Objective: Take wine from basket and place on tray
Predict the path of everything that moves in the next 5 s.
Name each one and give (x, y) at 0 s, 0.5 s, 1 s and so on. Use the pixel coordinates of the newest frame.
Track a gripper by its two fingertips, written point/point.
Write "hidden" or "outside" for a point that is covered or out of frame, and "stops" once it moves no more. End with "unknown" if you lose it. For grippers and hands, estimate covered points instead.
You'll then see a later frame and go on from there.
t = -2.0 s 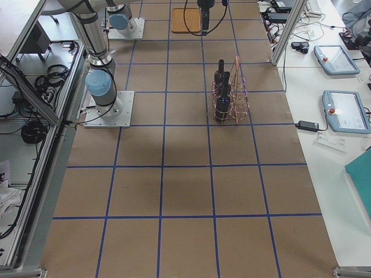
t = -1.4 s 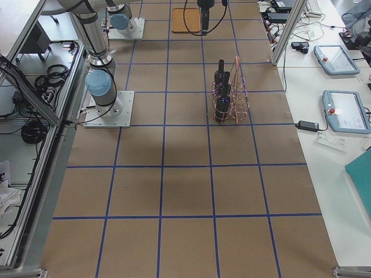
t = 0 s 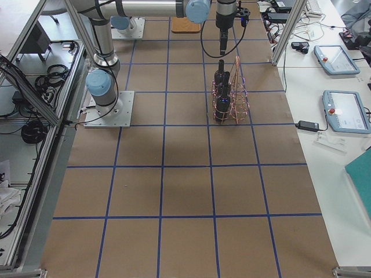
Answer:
dark wine bottle: (223, 94) (223, 94) (223, 94) (223, 94) (223, 92) (217, 79) (212, 65) (201, 53) (189, 42) (185, 34) (186, 29)
robot's right gripper: (223, 43)/(223, 54) (232, 57)/(233, 68) (230, 69)/(231, 80) (227, 75)/(227, 82) (227, 76)/(227, 80) (228, 62)/(228, 66) (217, 40)/(217, 44) (195, 34)/(194, 38) (186, 22)/(184, 25) (185, 16)/(183, 19) (186, 14)/(183, 17)

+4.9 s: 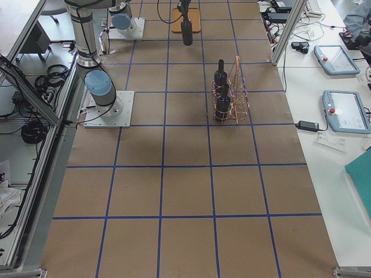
robot's left gripper: outside outside outside outside outside outside outside/(183, 2) (186, 6)/(184, 12) (186, 12)/(184, 18) (186, 14)/(184, 19) (186, 16)/(185, 18)
robot's right gripper: (186, 14)/(184, 17) (184, 14)/(181, 17) (185, 8)/(180, 17) (189, 6)/(184, 16) (192, 10)/(190, 20) (198, 16)/(199, 26) (200, 23)/(203, 34) (196, 26)/(199, 36) (198, 28)/(200, 39) (200, 27)/(202, 38) (202, 21)/(203, 32)

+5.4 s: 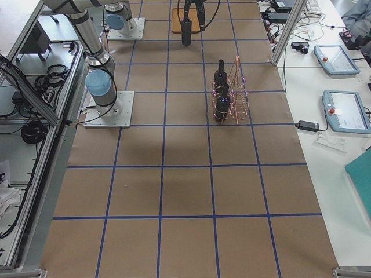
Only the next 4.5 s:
dark wine bottle: (187, 29) (187, 21) (187, 12) (187, 6) (187, 8) stops
robot's left gripper: (187, 14)/(186, 16) outside outside outside outside outside outside outside stops
robot's right gripper: (201, 20)/(203, 31) (202, 19)/(204, 30) (208, 17)/(209, 28) (213, 17)/(214, 28) stops

